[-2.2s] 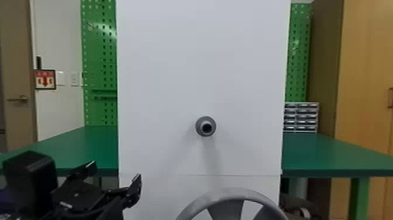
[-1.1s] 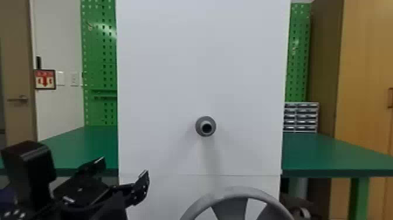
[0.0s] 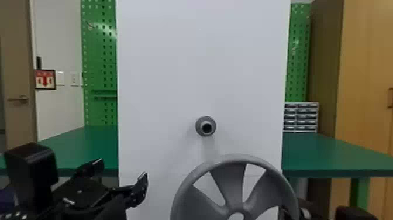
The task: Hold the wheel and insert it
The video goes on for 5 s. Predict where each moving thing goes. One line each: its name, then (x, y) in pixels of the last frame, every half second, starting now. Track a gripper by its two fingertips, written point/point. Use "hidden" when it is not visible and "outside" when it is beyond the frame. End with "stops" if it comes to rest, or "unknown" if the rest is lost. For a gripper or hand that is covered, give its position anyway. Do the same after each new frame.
gray five-spoke wheel: (235, 216) (236, 205) (236, 195) (235, 183) (233, 172) (231, 161) (228, 153) (224, 146) (218, 142) (212, 138) (211, 132)
robot's left gripper: (113, 163)/(152, 176) (113, 162)/(152, 175) (113, 162)/(152, 175) (114, 162)/(153, 176) (115, 163)/(154, 176) (116, 163)/(155, 176) (117, 164)/(156, 177) (118, 164)/(157, 178) (119, 165)/(157, 179) stops
robot's right gripper: (284, 208)/(288, 208) (287, 199)/(291, 199) (286, 189)/(290, 189) (284, 177)/(288, 177) (282, 166)/(286, 166) (280, 154)/(284, 154) (277, 147)/(281, 147) (274, 138)/(278, 138) (266, 135)/(270, 134) (261, 130)/(265, 130) (259, 124)/(263, 124)

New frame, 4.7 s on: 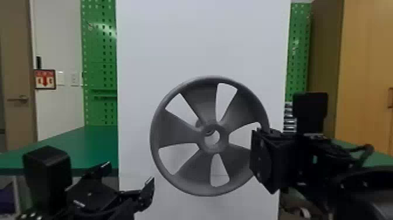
gray five-spoke wheel: (211, 136) (211, 130) (208, 127) (206, 127) (205, 127) (205, 127) (205, 126) (207, 126) (210, 125) (210, 125) (208, 129)
robot's right gripper: (259, 127)/(263, 127) (259, 123)/(263, 122) (256, 119)/(260, 119) (254, 119)/(258, 119) (254, 119)/(258, 118) (253, 120)/(257, 120) (253, 119)/(257, 119) (255, 119)/(258, 119) (257, 119)/(261, 119) (254, 118)/(258, 118) (251, 122)/(255, 122)

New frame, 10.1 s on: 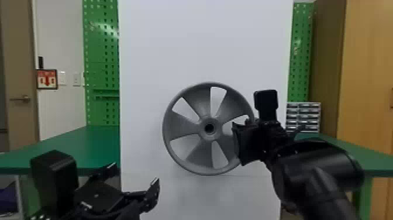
gray five-spoke wheel: (209, 128) (212, 128) (218, 128) (220, 128) (218, 128) (214, 128) stops
robot's left gripper: (126, 166)/(164, 181) (128, 165)/(166, 180) (130, 164)/(167, 179) (130, 164)/(168, 179) (131, 165)/(168, 180) (133, 166)/(170, 181) (132, 168)/(169, 183) (128, 170)/(165, 184) (126, 172)/(162, 185) (123, 173)/(160, 186) (120, 173)/(157, 186)
robot's right gripper: (253, 118)/(256, 118) (259, 118)/(263, 118) (267, 123)/(271, 123) (268, 125)/(272, 125) (264, 125)/(267, 125) (258, 124)/(280, 123) (247, 119)/(273, 118) (240, 125)/(267, 124) (243, 129)/(273, 130) (251, 148)/(283, 150) (264, 179)/(297, 181)

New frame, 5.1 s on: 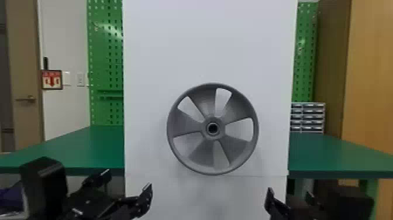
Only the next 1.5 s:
robot's right gripper: (268, 184)/(302, 186) (283, 216)/(319, 218) outside outside

